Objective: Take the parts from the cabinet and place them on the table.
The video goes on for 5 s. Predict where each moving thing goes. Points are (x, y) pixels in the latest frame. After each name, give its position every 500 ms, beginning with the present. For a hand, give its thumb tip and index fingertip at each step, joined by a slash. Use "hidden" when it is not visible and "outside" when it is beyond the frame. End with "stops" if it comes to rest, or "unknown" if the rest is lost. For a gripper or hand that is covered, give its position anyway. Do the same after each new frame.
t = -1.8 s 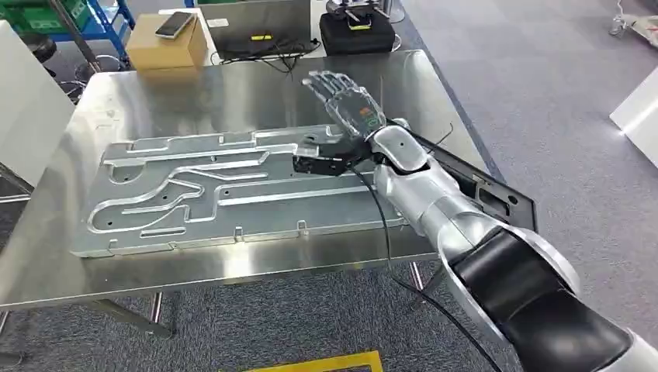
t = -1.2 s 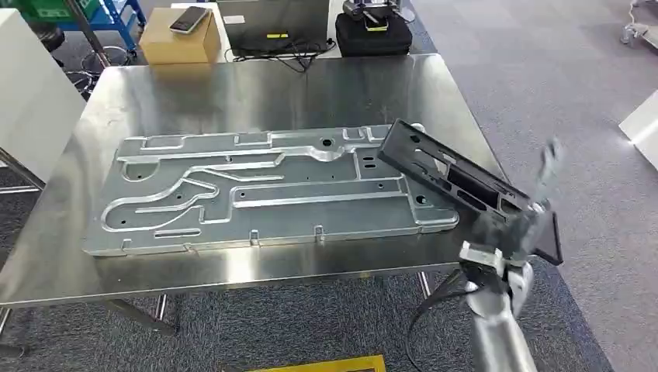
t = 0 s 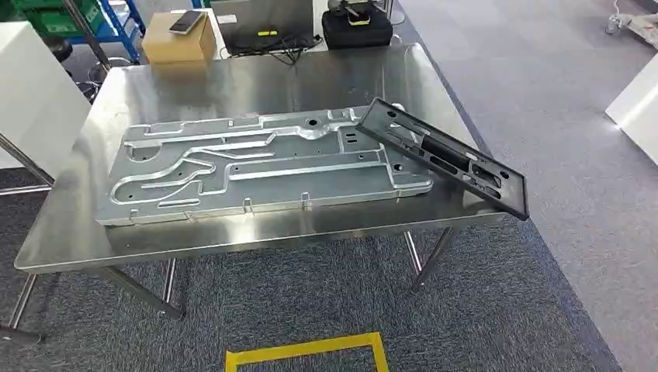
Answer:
black license plate holder: (442, 157) (443, 137) (423, 111) (419, 91) (418, 71) (461, 59) (505, 48) (640, 189) hidden hidden hidden
human hand on the left: outside outside outside (462, 10)/(459, 19) (433, 19)/(440, 28) (470, 14)/(484, 26) (507, 10)/(528, 24) (648, 88)/(656, 108) outside outside outside

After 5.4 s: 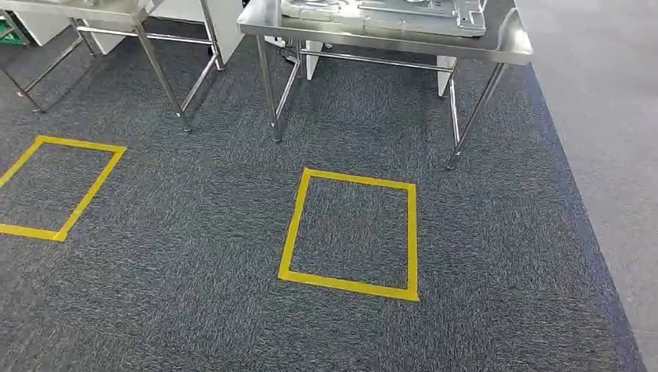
black license plate holder: hidden hidden hidden hidden hidden hidden hidden hidden hidden (3, 268) (15, 256)

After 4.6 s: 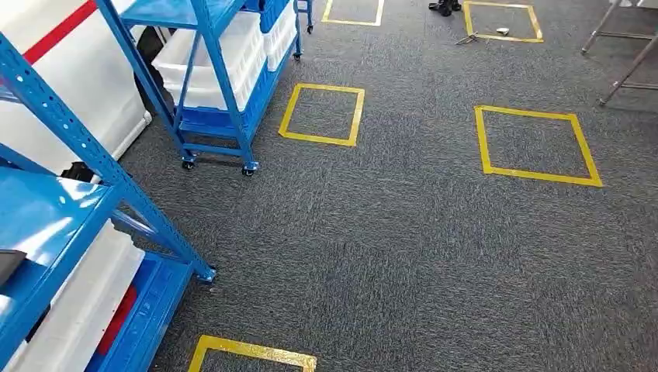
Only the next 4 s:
black license plate holder: (3, 268) (18, 253) (46, 233) (82, 207) (131, 182) (180, 158) (233, 144) (269, 139) (289, 139)

